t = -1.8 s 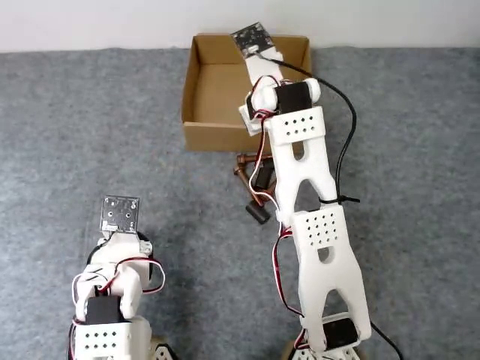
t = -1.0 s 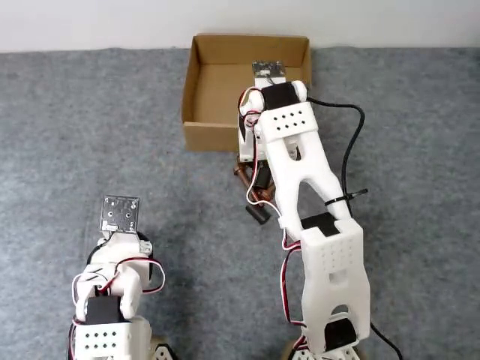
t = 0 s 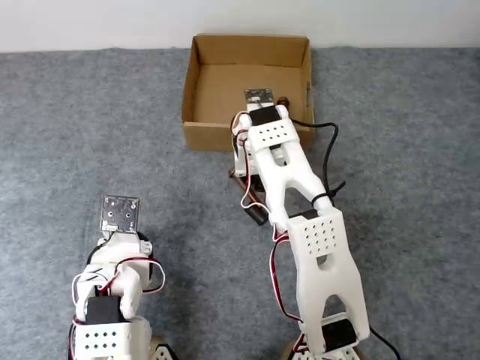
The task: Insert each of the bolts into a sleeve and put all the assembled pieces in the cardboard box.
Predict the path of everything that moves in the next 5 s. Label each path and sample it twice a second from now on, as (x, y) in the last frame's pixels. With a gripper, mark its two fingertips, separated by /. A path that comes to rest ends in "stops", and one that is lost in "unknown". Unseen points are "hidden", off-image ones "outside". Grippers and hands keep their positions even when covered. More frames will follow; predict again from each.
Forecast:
copper bolt: (247, 190) (240, 192) (239, 193) (239, 193) (239, 193) (239, 193) (239, 193) (239, 193) (235, 196) (231, 165) (228, 126)
black sleeve: (259, 182) (256, 182) hidden hidden hidden hidden hidden (354, 243) stops
black sleeve: (257, 214) (254, 216) (253, 216) (253, 216) (253, 216) (253, 216) (253, 217) (252, 218) (242, 234) stops
left gripper: (135, 234)/(142, 234) (135, 234)/(142, 234) (139, 224)/(148, 224) (143, 211)/(157, 211) (148, 198)/(165, 198) (169, 193)/(188, 190) (195, 190)/(214, 184) (221, 187)/(240, 178) (226, 186)/(237, 182) (224, 153)/(234, 151) (221, 112)/(231, 111)
right gripper: (251, 183)/(269, 184) (250, 182)/(264, 183) (272, 196)/(285, 197) (299, 214)/(313, 215) (326, 232)/(340, 233) (335, 237)/(350, 240) (339, 239)/(356, 244) (343, 241)/(361, 248) stops

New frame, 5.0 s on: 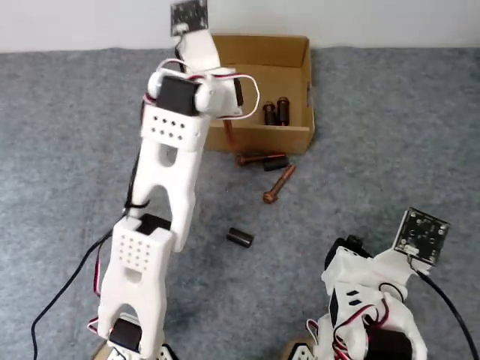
copper bolt: (228, 126) (227, 119) (205, 155) (199, 177) (207, 193) (218, 202) (225, 210) (232, 218) (237, 225) (242, 232) (252, 194)
black sleeve: (353, 243) (340, 238) (311, 228) (283, 233) (262, 231) (252, 229) (246, 231) (242, 233) (242, 234) (242, 234) hidden
left gripper: (221, 112)/(231, 111) (220, 99)/(233, 99) (194, 128)/(212, 129) (184, 156)/(203, 156) (187, 176)/(208, 176) (197, 187)/(218, 188) (206, 195)/(225, 197) (212, 201)/(232, 204) (209, 196)/(234, 202) (205, 191)/(236, 201) (186, 203)/(210, 210)
right gripper: (342, 241)/(361, 248) (328, 238)/(349, 244) (299, 228)/(319, 228) (274, 235)/(293, 231) (252, 233)/(271, 224) (241, 232)/(259, 219) (236, 235)/(252, 219) (232, 237)/(246, 220) (231, 237)/(246, 220) (231, 238)/(247, 220) (242, 197)/(257, 185)

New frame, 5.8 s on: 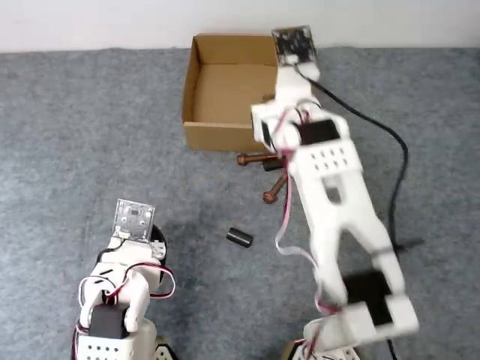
copper bolt: (271, 115) (251, 85) (251, 112) (253, 117) hidden hidden hidden (254, 118) stops
left gripper: (149, 227)/(156, 228) (149, 228)/(156, 229) (149, 228)/(156, 229) (149, 228)/(156, 229) (149, 228)/(156, 229) (135, 230)/(143, 230) (114, 232)/(122, 232) (114, 232)/(121, 232) (115, 232)/(122, 232) (117, 230)/(124, 230) (126, 220)/(133, 220)
right gripper: (264, 117)/(278, 115) (245, 88)/(259, 85) (245, 114)/(259, 111) (245, 117)/(262, 112) (252, 117)/(271, 111) (252, 139)/(270, 131) (239, 196)/(254, 185) (230, 234)/(243, 220) (232, 246)/(243, 229) (243, 243)/(252, 230) (290, 238)/(302, 231)

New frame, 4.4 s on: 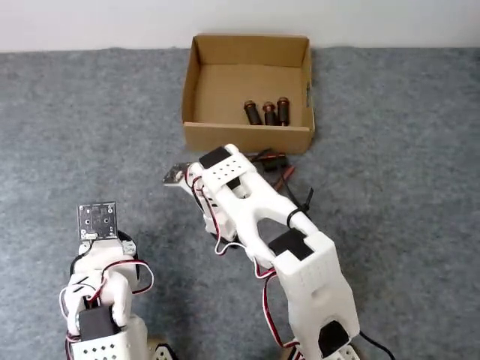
copper bolt: (279, 184) (279, 184) (279, 184) (279, 184) (279, 184) (279, 184) (279, 184) (279, 184) (283, 187) (286, 181) (257, 185)
left gripper: (115, 232)/(122, 232) (124, 222)/(131, 222) (133, 212)/(141, 212) (170, 194)/(180, 197) (228, 182)/(241, 189) (258, 174)/(276, 181) (270, 180)/(288, 189) (270, 181)/(285, 188) (278, 187)/(288, 191) (281, 182)/(291, 184) (254, 188)/(264, 188)
right gripper: (234, 244)/(242, 230) (281, 239)/(292, 231) (328, 235)/(341, 232) (357, 244)/(370, 243) (374, 250)/(388, 251) (378, 250)/(391, 253) stops

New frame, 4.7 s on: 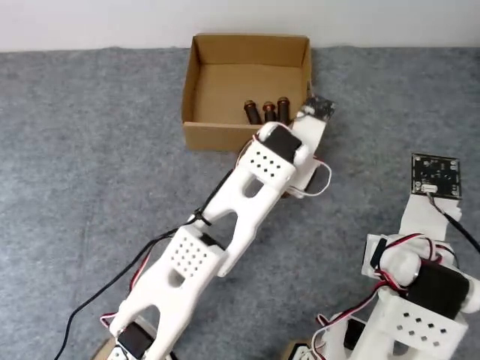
copper bolt: (287, 177) (238, 190) (197, 205) (182, 219) (186, 222) (186, 222) (186, 222) (186, 221) (185, 218) (182, 212) (181, 208)
left gripper: (283, 178)/(293, 180) (234, 196)/(245, 194) (197, 213)/(205, 206) (183, 224)/(187, 212) (180, 222)/(185, 212) (179, 214)/(183, 216) (178, 207)/(180, 219) (181, 204)/(182, 221) (190, 208)/(192, 221) (194, 206)/(197, 216) (191, 197)/(198, 205)

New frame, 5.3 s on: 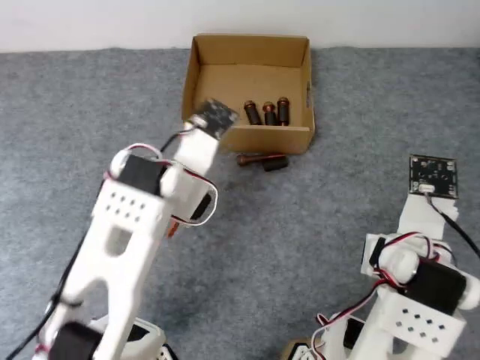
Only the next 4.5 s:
copper bolt: (185, 212) (182, 182) (181, 157) (190, 158) (214, 176) (218, 186) (223, 199) (230, 210) (235, 215) (263, 205)
black sleeve: hidden hidden (286, 215) (238, 216) (234, 211) (235, 211) (235, 212) (235, 213) (235, 214) (262, 206)
left gripper: (189, 193)/(201, 200) (176, 165)/(193, 167) (165, 143)/(186, 141) (169, 151)/(193, 148) (194, 165)/(217, 165) (197, 172)/(221, 174) (204, 185)/(226, 187) (211, 195)/(235, 201) (216, 196)/(243, 210) (168, 202)/(186, 208)
right gripper: (377, 250)/(390, 252) (327, 228)/(344, 227) (276, 211)/(296, 208) (227, 216)/(246, 205) (222, 212)/(240, 200) (223, 213)/(240, 200) (223, 215)/(240, 200) (223, 215)/(240, 200) (223, 215)/(240, 200) (251, 203)/(272, 192)

